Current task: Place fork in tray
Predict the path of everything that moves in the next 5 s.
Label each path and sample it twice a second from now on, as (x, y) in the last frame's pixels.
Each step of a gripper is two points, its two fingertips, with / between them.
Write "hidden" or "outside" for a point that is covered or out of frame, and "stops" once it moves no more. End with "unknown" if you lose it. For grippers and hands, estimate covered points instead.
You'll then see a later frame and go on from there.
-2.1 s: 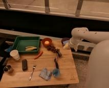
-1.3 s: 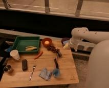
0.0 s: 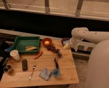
robot's right gripper: (65, 49)/(76, 50) (64, 49)/(75, 50) (55, 50)/(66, 49) (48, 51)/(59, 49) (48, 51)/(59, 49) (41, 57)/(51, 55) (36, 59)/(46, 56) (35, 60)/(45, 57) (30, 64)/(40, 59) (29, 65)/(39, 60) (30, 66)/(40, 61)

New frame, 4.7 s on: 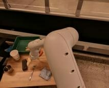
silver fork: (32, 73) (32, 73) (32, 73) (32, 73) (31, 74) (30, 74) (31, 73) (32, 72) (33, 68) (34, 62) (34, 52)
robot's right gripper: (29, 65)/(39, 60) (29, 66)/(39, 62) (30, 66)/(39, 62) (34, 65)/(36, 64) (35, 65)/(35, 65) (35, 65)/(35, 65) (35, 64)/(35, 64) (35, 63)/(35, 63) (35, 61)/(36, 61) (37, 55)/(37, 55) (38, 47)/(38, 47)

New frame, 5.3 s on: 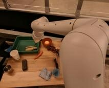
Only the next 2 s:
silver fork: (35, 46) (29, 39) (27, 40) (28, 42) (28, 43)
robot's right gripper: (38, 41)/(38, 41) (32, 33)/(33, 32) (30, 34)/(31, 34) (28, 36)/(33, 34) (28, 38)/(37, 36)

